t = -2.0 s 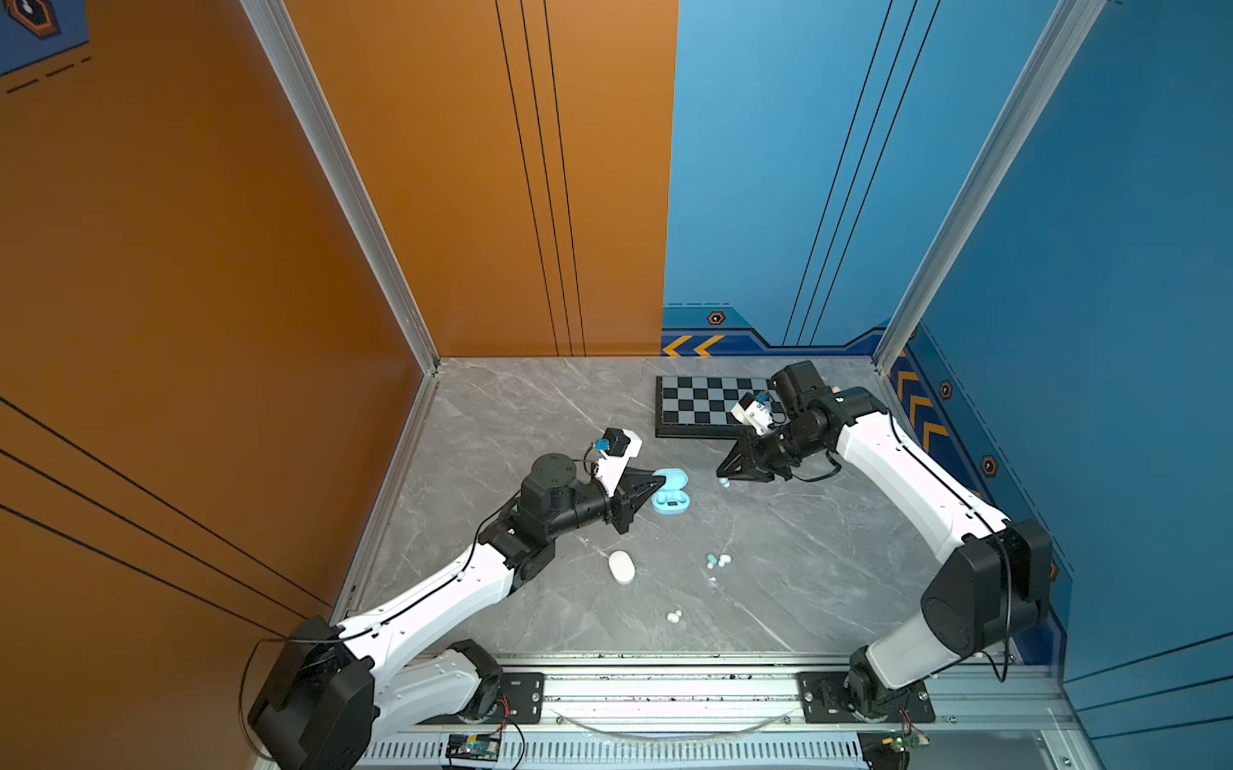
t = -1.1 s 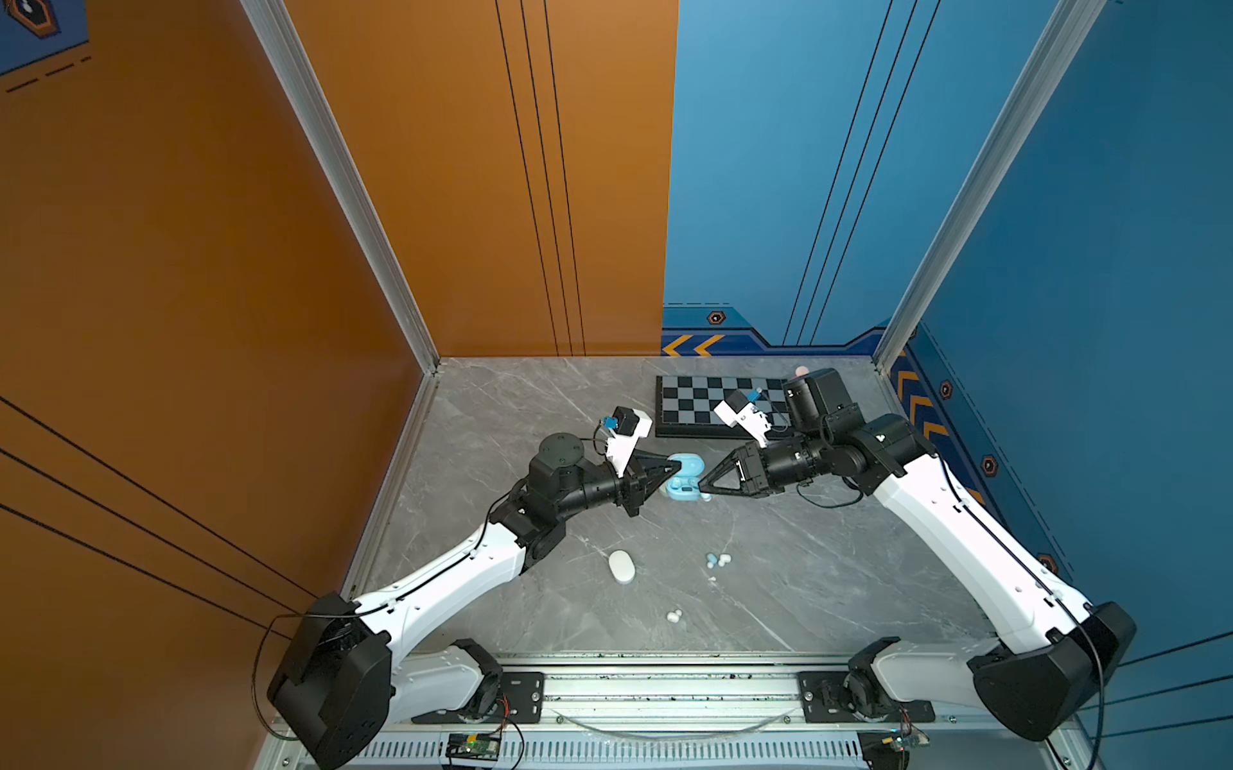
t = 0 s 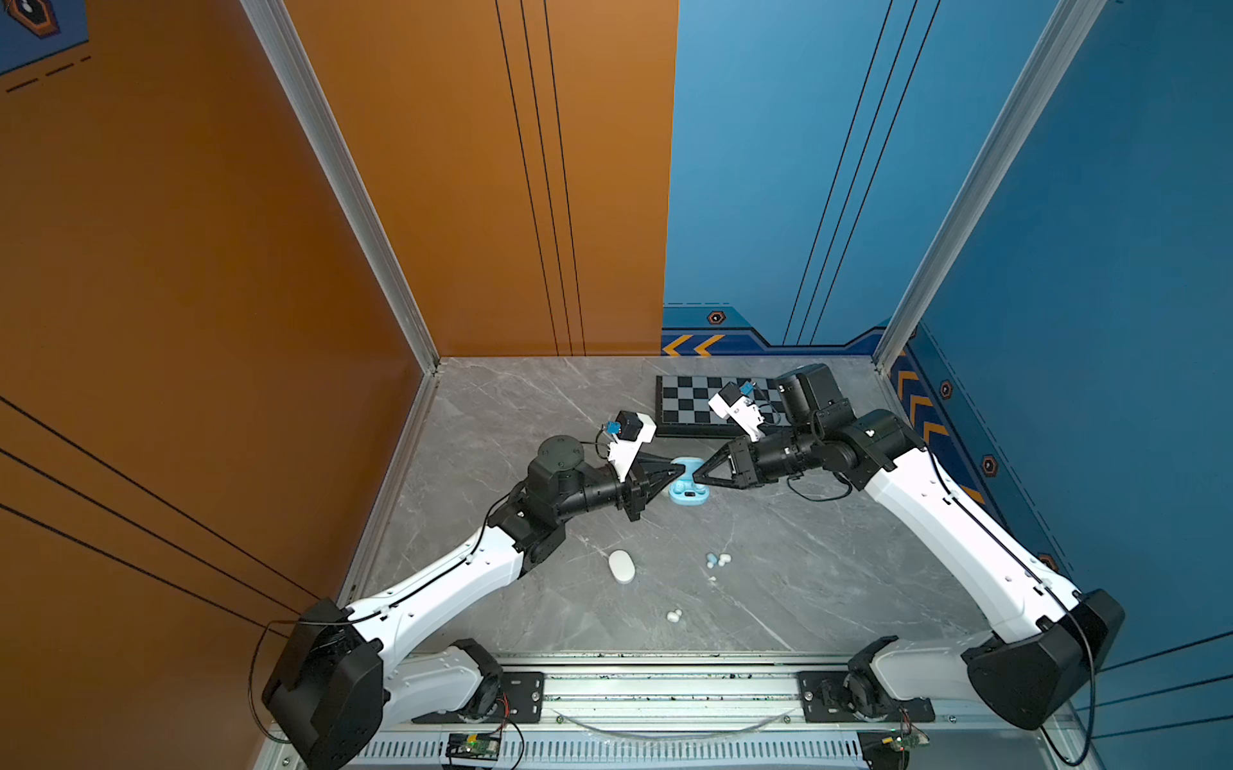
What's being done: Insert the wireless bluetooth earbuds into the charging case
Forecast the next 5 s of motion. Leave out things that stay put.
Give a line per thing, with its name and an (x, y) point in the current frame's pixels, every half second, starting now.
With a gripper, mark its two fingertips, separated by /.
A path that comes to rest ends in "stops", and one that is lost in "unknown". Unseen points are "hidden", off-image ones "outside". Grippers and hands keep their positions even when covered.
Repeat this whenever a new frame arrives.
light blue charging case: (688, 481) (686, 481) (684, 476) (682, 474) (661, 478) (649, 481) (644, 482) (644, 481) (647, 480) (659, 469) (667, 463)
light blue earbud: (696, 489) (694, 491) (690, 486) (690, 483) (670, 485) (658, 488) (654, 490) (653, 489) (656, 486) (667, 475) (676, 470)
light blue earbud: (711, 560) (711, 560) (711, 560) (711, 560) (711, 560) (711, 560) (711, 560) (711, 560) (713, 535) (710, 486) (684, 467)
robot's left gripper: (681, 465)/(683, 468) (681, 465)/(683, 469) (679, 463)/(682, 467) (679, 459)/(682, 462) (648, 459)/(651, 462) (634, 467)/(637, 470) (631, 467)/(634, 470) (631, 467)/(634, 470) (632, 468)/(635, 471) (648, 455)/(651, 458) (657, 448)/(661, 451)
robot's right gripper: (696, 478)/(699, 478) (691, 482)/(694, 482) (689, 475)/(701, 474) (713, 439)/(727, 440) (724, 498)/(740, 502) (701, 544)/(718, 539) (702, 560)/(716, 552) (707, 560)/(714, 556) (712, 546)/(717, 544) (711, 478)/(716, 478) (685, 460)/(690, 460)

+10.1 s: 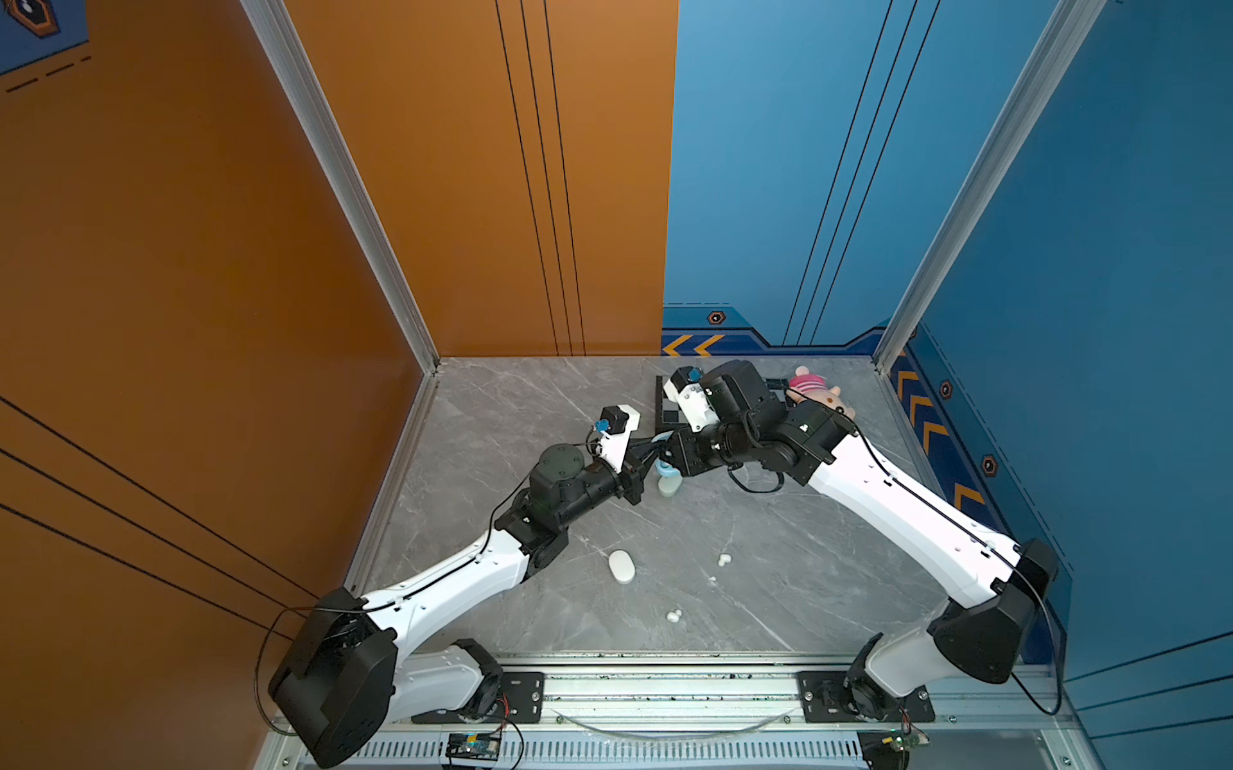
light blue charging case: (667, 456) (669, 450) (669, 449) (670, 448) (676, 451) (694, 474) (726, 489) (740, 497) stops
light blue earbud: hidden hidden hidden hidden (685, 457) (702, 481) (734, 497) (747, 504) stops
light blue earbud: (663, 468) (663, 462) (664, 461) (665, 459) (670, 461) (688, 484) (721, 499) (734, 506) stops
robot's left gripper: (661, 440)/(664, 443) (662, 436)/(665, 438) (663, 435)/(666, 438) (661, 432)/(664, 435) (661, 431)/(664, 434) (685, 456)/(688, 460) (722, 476)/(724, 480) (737, 485)/(739, 488) (738, 491)/(740, 494) (739, 484)/(746, 493) (705, 467)/(735, 498)
robot's right gripper: (661, 454)/(667, 452) (661, 451)/(667, 449) (654, 450)/(669, 445) (663, 425)/(679, 421) (680, 420)/(700, 417) (745, 425)/(769, 436) (778, 462)/(798, 480) (778, 470)/(797, 489) (776, 468)/(794, 488) (779, 467)/(797, 487) (767, 460)/(798, 488)

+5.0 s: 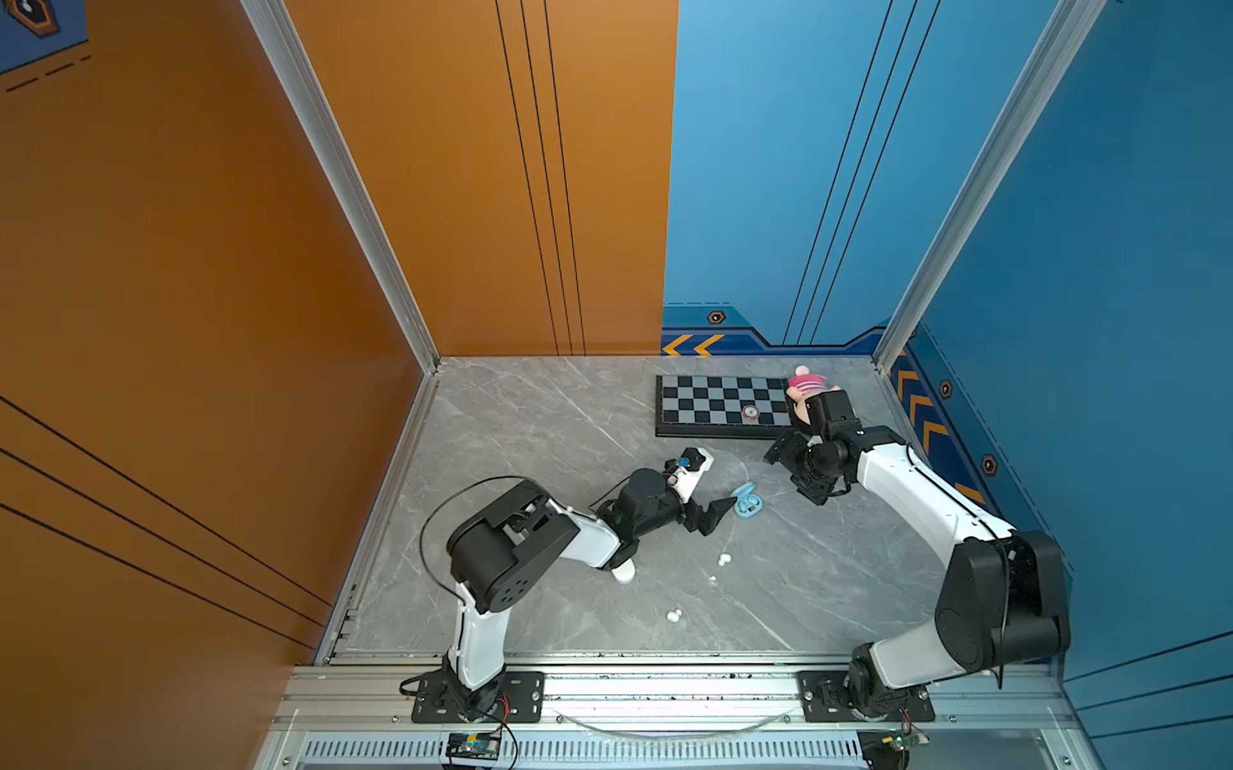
robot's left gripper: (705, 467)/(735, 498) (624, 445)/(663, 465) (576, 473)/(619, 485) (554, 476)/(598, 479) (534, 485)/(575, 477) (527, 489)/(568, 479) (531, 484)/(572, 474) (524, 484)/(566, 483) (502, 497)/(548, 497) stops
robot's right gripper: (767, 460)/(798, 488) (747, 467)/(786, 495) (739, 485)/(776, 507) (749, 497)/(788, 520) (756, 495)/(796, 513) (758, 509)/(799, 527) (758, 508)/(799, 525) (647, 526)/(687, 517) (617, 565)/(653, 547) (612, 582)/(639, 565) (617, 581)/(639, 566)

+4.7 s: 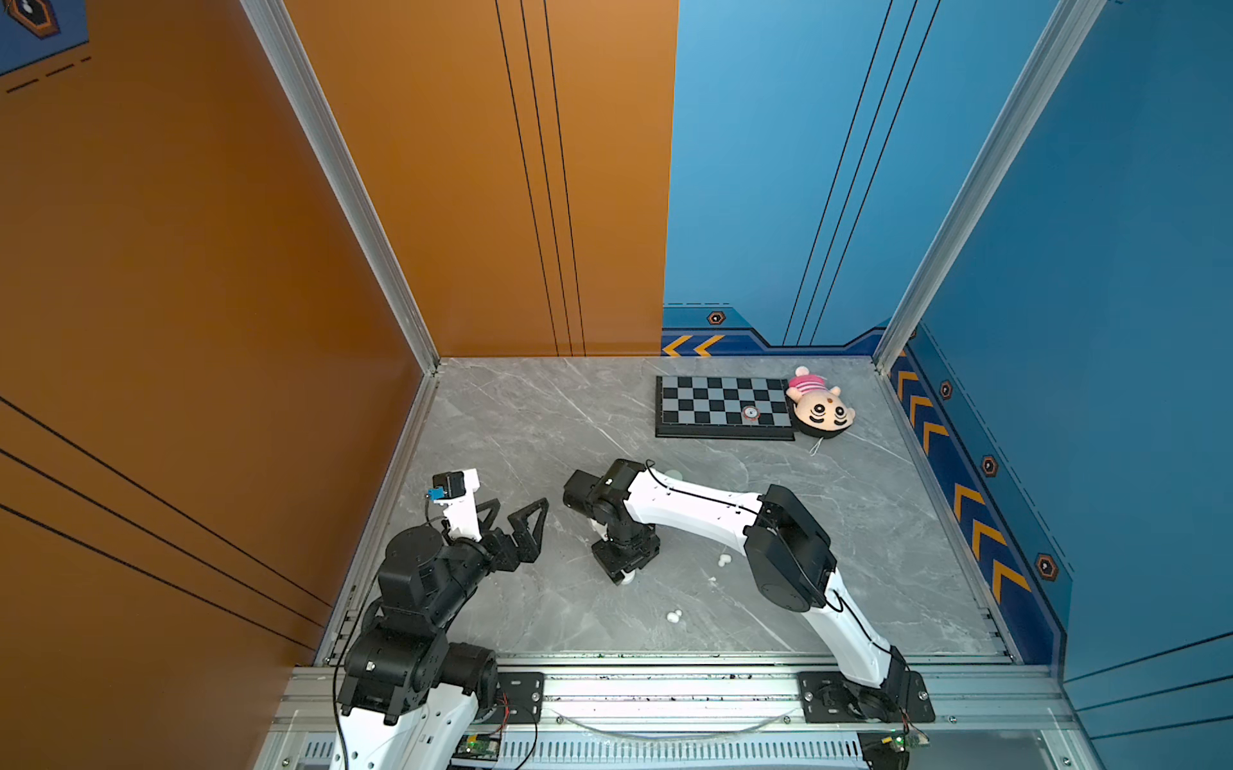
white charging case: (620, 566) (620, 566) (624, 566) hidden hidden (664, 476) (658, 458) (648, 455) (643, 454) (642, 454) (624, 460)
robot's left gripper: (500, 502)/(546, 501) (500, 503)/(546, 502) (500, 504)/(546, 503) (513, 497)/(557, 500) (548, 478)/(587, 489) (600, 472)/(639, 497) (617, 463)/(656, 484) (620, 458)/(657, 474) (624, 452)/(655, 464) (636, 449)/(652, 455) (632, 458)/(643, 463)
robot's right gripper: (617, 582)/(638, 567) (616, 580)/(638, 564) (621, 575)/(637, 563) (653, 557)/(666, 542) (686, 531)/(701, 522) (654, 475)/(670, 485) (649, 454)/(660, 470) (639, 455)/(649, 471) (632, 455)/(641, 471) (629, 452)/(638, 469) (659, 428)/(669, 454)

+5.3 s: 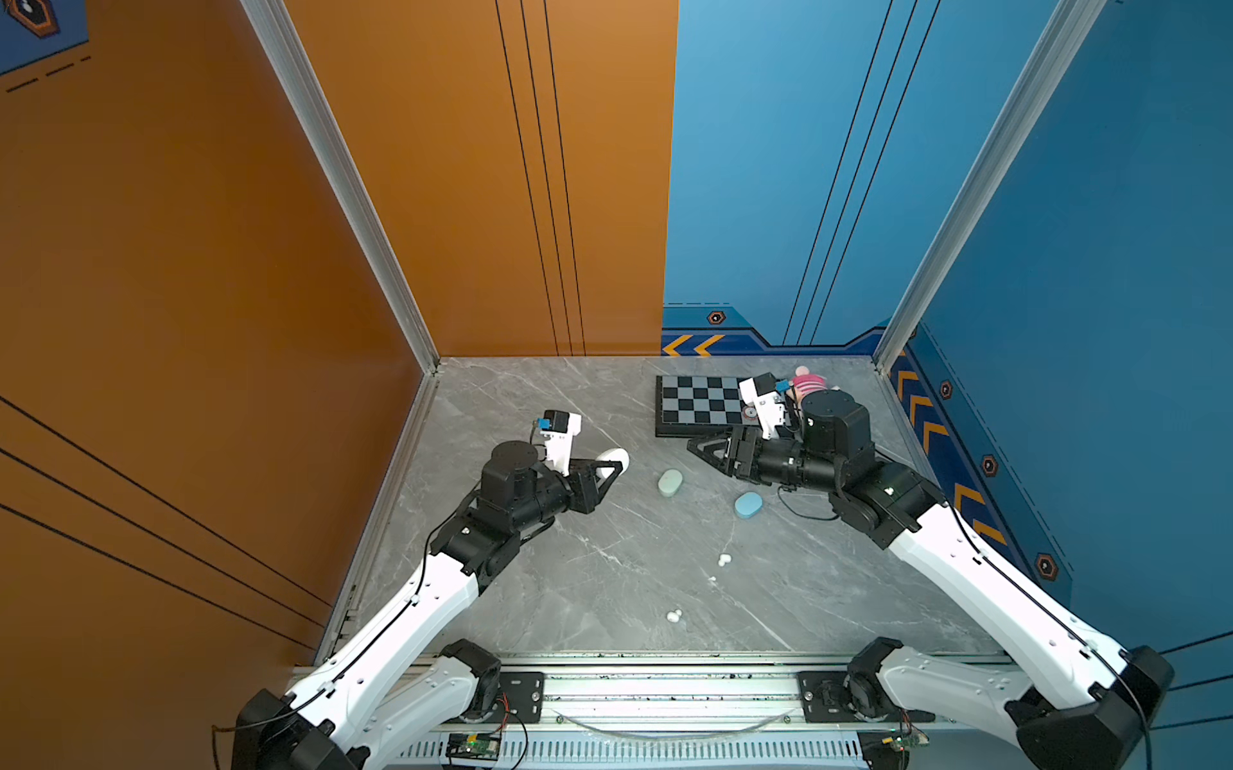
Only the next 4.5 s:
white charging case: (613, 464) (620, 496) (628, 516) (640, 527) (642, 531) (643, 530) (646, 528) (652, 523) stops
robot's left gripper: (610, 464)/(620, 466) (620, 505)/(625, 502) (628, 523)/(632, 519) (639, 537)/(643, 532) (641, 539)/(645, 535) (643, 539)/(647, 534) (637, 528)/(648, 523) (612, 505)/(628, 533) (653, 509)/(660, 545) (656, 514)/(661, 544)
robot's right gripper: (689, 445)/(703, 451) (699, 525)/(707, 495) (666, 536)/(668, 501) (643, 543)/(644, 505) (641, 555)/(640, 516) (641, 543)/(641, 520) (644, 542)/(644, 518) (658, 532)/(657, 511) stops

